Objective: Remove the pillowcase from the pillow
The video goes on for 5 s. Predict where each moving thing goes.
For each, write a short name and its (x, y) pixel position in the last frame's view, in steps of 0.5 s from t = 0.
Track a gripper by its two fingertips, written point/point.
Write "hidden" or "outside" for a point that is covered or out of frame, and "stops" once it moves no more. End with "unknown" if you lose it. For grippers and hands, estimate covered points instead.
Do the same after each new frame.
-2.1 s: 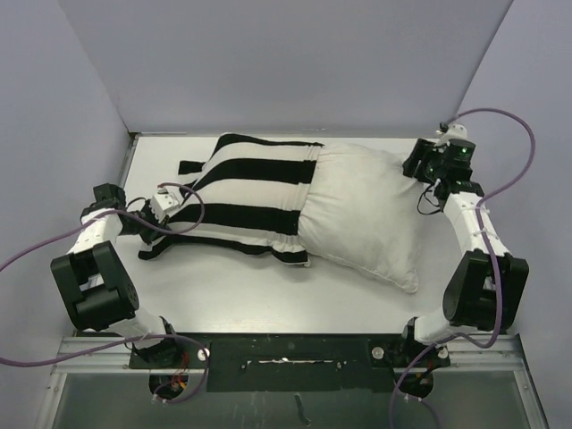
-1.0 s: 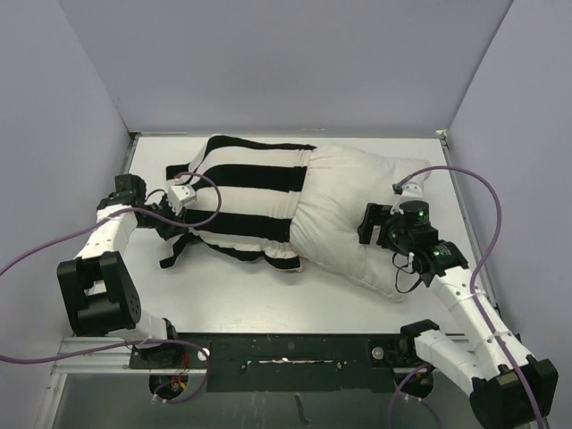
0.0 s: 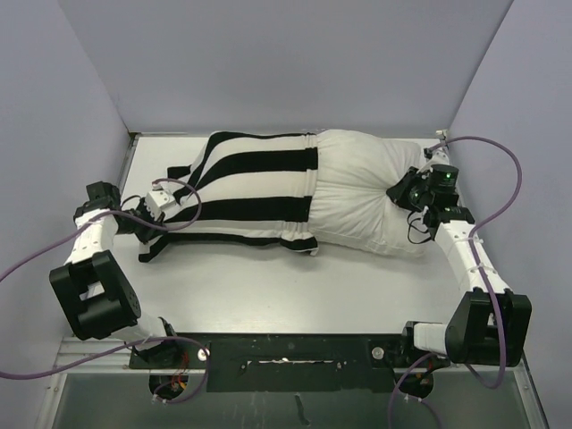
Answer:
white pillow: (316, 190) (319, 189) (267, 199) (257, 202) (254, 202) (254, 196) (279, 187) (317, 184) (319, 187) (325, 188) (329, 189)
black and white striped pillowcase: (246, 192) (245, 191) (196, 195) (189, 197) (188, 199) (192, 199) (218, 195) (249, 191) (250, 195) (262, 200) (270, 202)
robot's left gripper: (166, 229)/(166, 230) (145, 222)/(146, 223) (115, 219)/(116, 219) (142, 213)/(143, 214) (143, 214)/(144, 215) (144, 216)/(144, 217) (146, 216)/(147, 216) (155, 218)/(155, 219) (141, 226)/(142, 226) (179, 207)/(190, 230) (211, 223)/(220, 245)
robot's right gripper: (391, 192)/(393, 193) (404, 189)/(405, 190) (427, 174)/(438, 181) (342, 223)/(367, 209) (306, 268)/(328, 249) (313, 248)/(316, 246) (375, 210)/(377, 210) (409, 217)/(410, 218) (406, 216)/(407, 218) (426, 206)/(427, 207) (427, 207)/(429, 208)

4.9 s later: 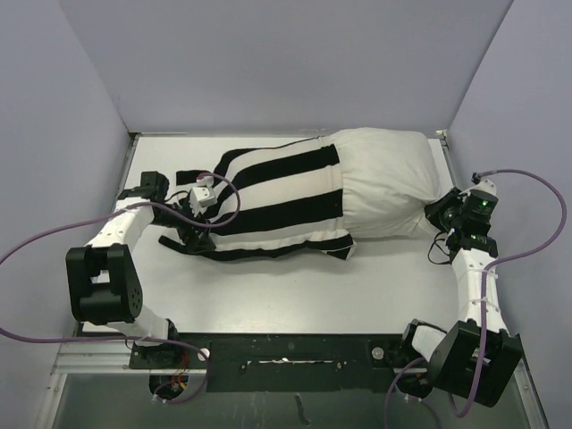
white pillow: (330, 189) (328, 188) (325, 186) (313, 185) (309, 187) (306, 188) (302, 189) (312, 179) (307, 174) (308, 180) (308, 197)
black and white striped pillowcase: (271, 203) (266, 199) (260, 194) (246, 192) (240, 192) (234, 193) (233, 203) (249, 201) (250, 205) (250, 210) (240, 220)
robot's left gripper: (207, 225)/(216, 247) (222, 240)/(222, 240) (184, 223)/(184, 224) (176, 226)/(176, 227) (171, 225)/(172, 226) (164, 202)/(178, 216) (173, 171)/(191, 182) (155, 161)/(173, 180) (178, 188)/(187, 214) (198, 220)/(199, 225) (184, 216)/(184, 217)
robot's right gripper: (428, 207)/(429, 209) (427, 207)/(429, 208) (418, 214)/(420, 215) (418, 195)/(441, 215) (398, 120)/(423, 136) (360, 145)/(381, 156) (354, 131)/(355, 132) (378, 110)/(379, 110) (368, 94)/(369, 93) (365, 104)/(365, 103) (375, 133)/(376, 132)

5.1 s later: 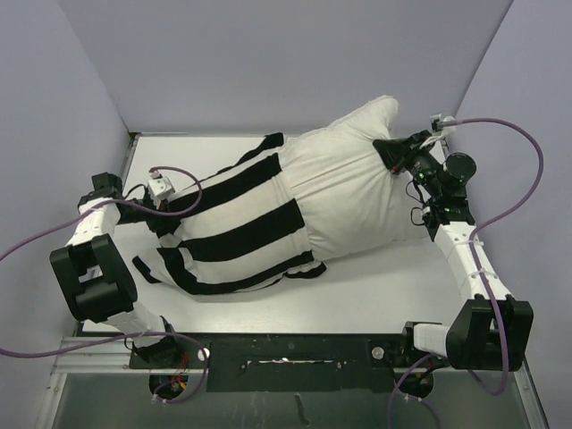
white pillow: (307, 204) (311, 210) (315, 215) (320, 217) (324, 213) (324, 211) (321, 206) (315, 195) (308, 185) (300, 177) (291, 169)
black and white striped pillowcase: (236, 223) (236, 227) (236, 229) (240, 228) (249, 219) (249, 216) (248, 211) (246, 198) (241, 186) (234, 177) (227, 168)
robot's left gripper: (180, 216)/(180, 217) (168, 206)/(169, 207) (160, 210)/(161, 211) (143, 219)/(144, 219) (194, 225)/(199, 253) (185, 230)/(195, 256) (189, 238)/(190, 239) (175, 213)/(176, 214) (163, 212)/(164, 213) (152, 212)/(153, 213) (158, 168)/(159, 169)
robot's right gripper: (377, 140)/(378, 140) (405, 166)/(407, 166) (412, 168)/(414, 168) (425, 168)/(427, 169) (435, 179)/(446, 184) (430, 188)/(463, 203) (398, 228)/(429, 240) (377, 216)/(380, 217) (403, 199)/(404, 200) (400, 190)/(411, 199) (389, 212)/(421, 215)

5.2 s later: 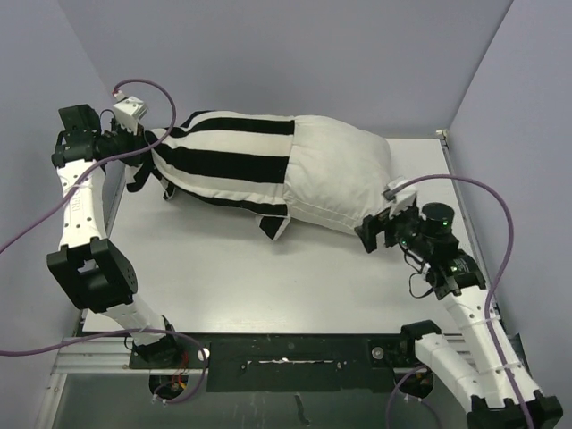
white pillow: (288, 165) (288, 166) (289, 161) (300, 180) (287, 217) (291, 221) (296, 224) (303, 227) (310, 229) (311, 233) (338, 229)
black and white striped pillowcase: (223, 164) (223, 164) (223, 160) (217, 170) (220, 205) (227, 212) (232, 217) (233, 222) (235, 227) (232, 230) (266, 218)
robot's left gripper: (154, 150)/(155, 151) (155, 151)/(156, 151) (153, 149)/(154, 149) (129, 119)/(130, 120) (152, 134)/(153, 135) (159, 167)/(160, 167) (156, 173)/(157, 174) (155, 172)/(156, 173) (132, 181)/(133, 182) (123, 193)/(124, 194) (104, 176)/(128, 194)
robot's right gripper: (355, 228)/(383, 210) (341, 241)/(354, 212) (353, 202)/(354, 202) (380, 178)/(381, 177) (372, 159)/(375, 157) (386, 153)/(418, 152) (374, 169)/(398, 176) (377, 169)/(377, 170) (405, 175)/(406, 176) (412, 182)/(413, 183) (440, 194)/(441, 196)

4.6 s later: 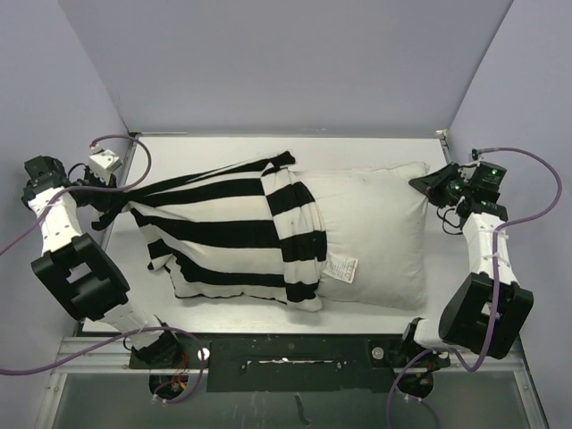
white pillow: (311, 233) (345, 228) (346, 223) (345, 220) (322, 207) (309, 209) (298, 202) (309, 198) (315, 197) (317, 196) (321, 190)
black and white striped pillowcase: (231, 231) (274, 215) (281, 210) (280, 209) (259, 201) (245, 198) (237, 196) (241, 192) (233, 189) (228, 190) (230, 196)
robot's left gripper: (122, 194)/(123, 195) (116, 173)/(138, 193) (203, 221)/(209, 247) (217, 235)/(218, 241) (196, 227)/(196, 228) (190, 222)/(191, 223) (189, 222)/(189, 223) (169, 218)/(170, 219) (149, 217)/(150, 217) (133, 228)/(134, 229) (152, 190)/(167, 212)
robot's right gripper: (413, 184)/(414, 185) (450, 195)/(450, 197) (450, 193)/(451, 194) (442, 190)/(444, 191) (376, 156)/(400, 163) (410, 203)/(433, 221) (367, 208)/(382, 222) (389, 207)/(390, 208) (407, 209)/(408, 210) (412, 203)/(413, 204) (416, 181)/(417, 182)

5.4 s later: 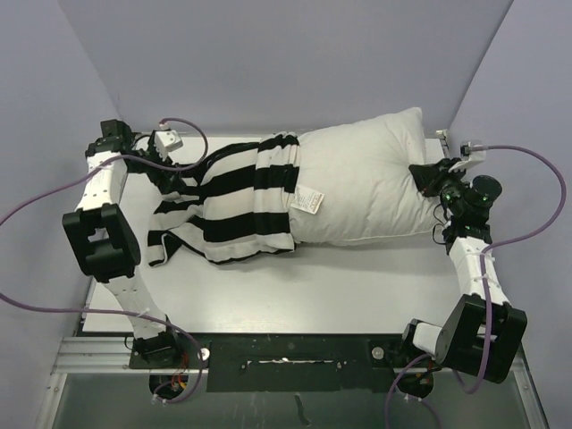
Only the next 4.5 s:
white pillow: (324, 186) (322, 186) (319, 186) (311, 189) (300, 196) (272, 189) (283, 190) (289, 194) (292, 203) (312, 222)
black and white striped pillowcase: (231, 200) (229, 201) (227, 201) (217, 210) (202, 226) (186, 218) (196, 207) (210, 203) (213, 206) (226, 220)
robot's left gripper: (174, 163)/(187, 185) (198, 163)/(207, 183) (208, 179)/(208, 179) (180, 195)/(181, 196) (156, 206)/(157, 207) (125, 201)/(125, 202) (167, 160)/(168, 161) (182, 143)/(183, 144) (178, 145)/(179, 145) (163, 163)/(163, 164)
robot's right gripper: (410, 166)/(412, 166) (404, 168)/(406, 168) (397, 168)/(399, 168) (404, 170)/(406, 170) (455, 180)/(456, 181) (445, 165)/(450, 170) (367, 120)/(386, 128) (328, 136)/(350, 144) (346, 147)/(347, 148) (395, 176)/(397, 177)

